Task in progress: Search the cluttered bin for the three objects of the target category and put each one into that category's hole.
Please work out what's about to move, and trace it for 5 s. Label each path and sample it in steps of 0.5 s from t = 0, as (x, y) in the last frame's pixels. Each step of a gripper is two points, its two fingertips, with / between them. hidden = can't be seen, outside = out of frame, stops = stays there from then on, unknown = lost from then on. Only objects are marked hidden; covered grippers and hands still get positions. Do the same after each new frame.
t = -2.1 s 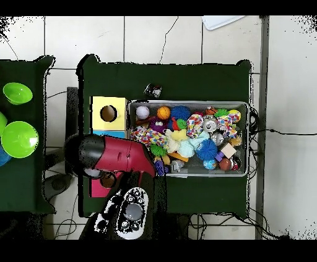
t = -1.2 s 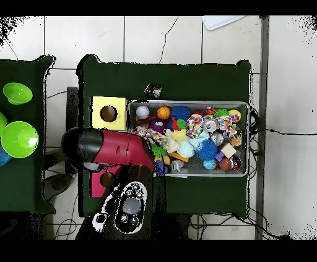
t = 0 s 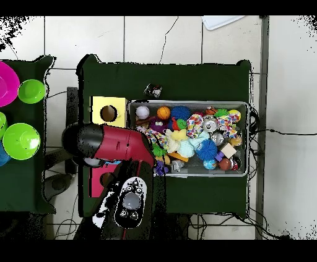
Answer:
gripper: (106, 152)/(116, 155) (107, 151)/(117, 154) (108, 150)/(118, 153) (110, 145)/(120, 149) (138, 143)/(148, 146) (173, 144)/(184, 146) (193, 133)/(204, 134) (204, 131)/(215, 130) (212, 134)/(223, 132) (216, 131)/(226, 128) (217, 128)/(226, 125)

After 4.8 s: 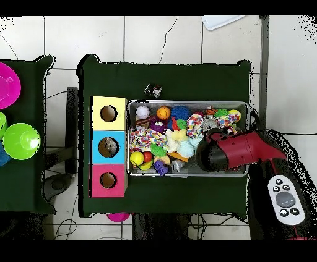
multicolored dotted cloth: (228, 124) (228, 124) (228, 124) (229, 125) (229, 127) (228, 128) (226, 132) (223, 137) hidden hidden hidden
blue spiky ball: hidden (207, 149) (207, 149) (207, 149) (207, 149) (207, 149) (206, 149) (206, 151) (204, 154) (199, 157) (197, 158)
gripper: (217, 128)/(227, 126) (215, 127)/(225, 124) (212, 125)/(221, 121) (217, 124)/(225, 118) (219, 124)/(223, 121) (221, 124)/(221, 124) (219, 129)/(219, 129) (217, 133)/(217, 133) (212, 136)/(212, 136) (203, 146)/(203, 146) (193, 148)/(198, 148)

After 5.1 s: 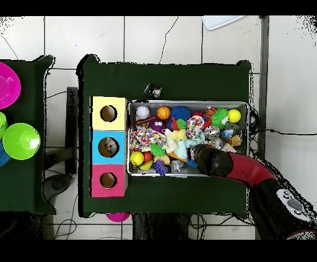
gripper: (192, 149)/(199, 147) (191, 150)/(199, 148) (198, 150)/(208, 148) (207, 151)/(217, 149) (219, 149)/(230, 148) (230, 146)/(240, 146) (238, 148)/(248, 148) (241, 148)/(251, 148) (237, 143)/(247, 144) (233, 140)/(242, 140) (230, 135)/(239, 135)

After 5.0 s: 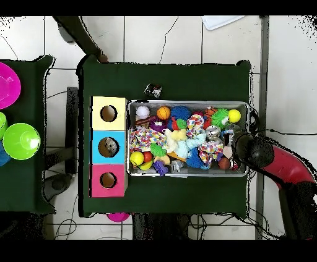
clear packet with blue label: (230, 132) (230, 132) (230, 132) (230, 132) (230, 132) (229, 133) (227, 136) (224, 144) (225, 149) (219, 150) (203, 156)
gripper: (230, 135)/(239, 135) (228, 130)/(237, 130) (227, 129)/(236, 129) (228, 129)/(237, 129) (231, 127)/(236, 127) (231, 127)/(236, 127) (225, 132)/(230, 132) (224, 137)/(229, 137) (225, 140)/(230, 140) (217, 144)/(222, 144) (203, 149)/(208, 149)

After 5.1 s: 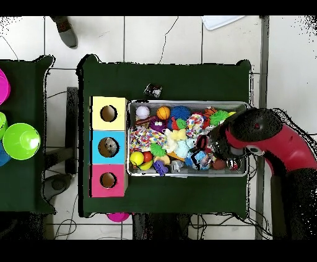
clear packet with blue label: (200, 158) (178, 166) (161, 169) (148, 168) (135, 165) (128, 162) (124, 159) (117, 158) (108, 156) (103, 155) (102, 153)
gripper: (200, 150)/(205, 151) (177, 160)/(182, 161) (163, 162)/(168, 163) (150, 161)/(155, 164) (137, 158)/(142, 161) (131, 156)/(136, 159) (127, 153)/(132, 156) (120, 151)/(125, 154) (112, 149)/(117, 152) (106, 148)/(111, 150) (106, 145)/(111, 148)

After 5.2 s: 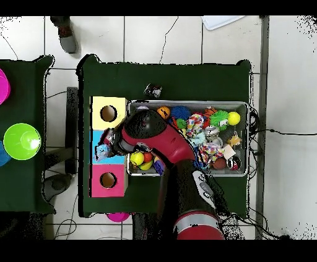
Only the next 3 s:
clear packet with blue label: (102, 152) (103, 149) (106, 145) (108, 146) stops
gripper: (106, 145)/(111, 147) (107, 141)/(112, 144) (109, 138)/(114, 141) (112, 139)/(117, 141) (111, 146)/(120, 150) (113, 149)/(123, 153) (123, 147)/(132, 151)

